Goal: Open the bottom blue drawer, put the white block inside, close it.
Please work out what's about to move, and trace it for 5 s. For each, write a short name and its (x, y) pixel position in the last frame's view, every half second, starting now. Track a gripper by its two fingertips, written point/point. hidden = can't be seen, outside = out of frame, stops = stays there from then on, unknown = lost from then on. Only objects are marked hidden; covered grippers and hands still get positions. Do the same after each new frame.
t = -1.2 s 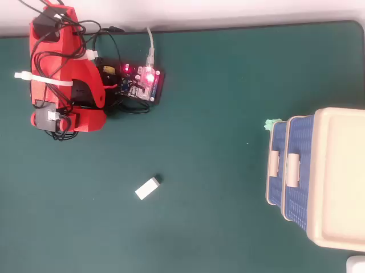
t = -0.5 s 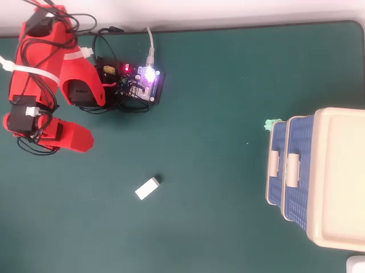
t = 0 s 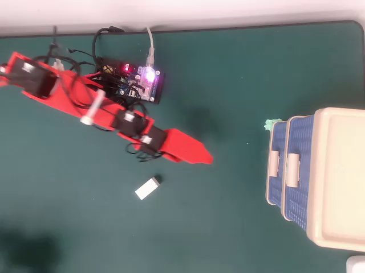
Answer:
white block: (148, 188) (148, 188) (148, 188) (148, 188) (148, 188) (148, 188) (148, 188) (148, 188) (147, 187) (166, 187) (216, 180)
blue plastic drawer: (305, 166) (305, 166) (305, 166) (292, 165) (267, 164) (258, 164) stops
red robot gripper: (213, 161)/(210, 158) (251, 163)/(248, 160) (274, 162)/(271, 159) (267, 160)/(264, 159) (240, 160)/(237, 159) (215, 172)/(208, 163) (162, 195)/(142, 167) (156, 203)/(140, 182) (155, 195)/(143, 182) (174, 198)/(166, 183) (218, 193)/(207, 177)

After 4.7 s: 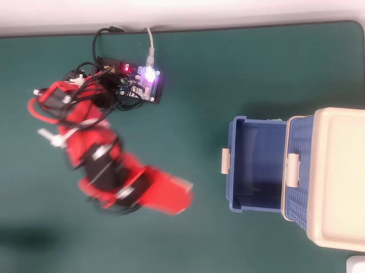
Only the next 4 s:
white block: (179, 187) (241, 176) (280, 169) hidden hidden hidden hidden hidden hidden
blue plastic drawer: (258, 164) (258, 164) (258, 164) (267, 165) (292, 166) (300, 166) (305, 166) stops
red robot gripper: (189, 201)/(180, 183) (237, 187)/(225, 172) (242, 179)/(234, 169) (234, 176)/(230, 170) (262, 171)/(259, 167) (175, 203)/(172, 198) (112, 190)/(110, 186) (101, 134)/(99, 131) (106, 120)/(105, 117)

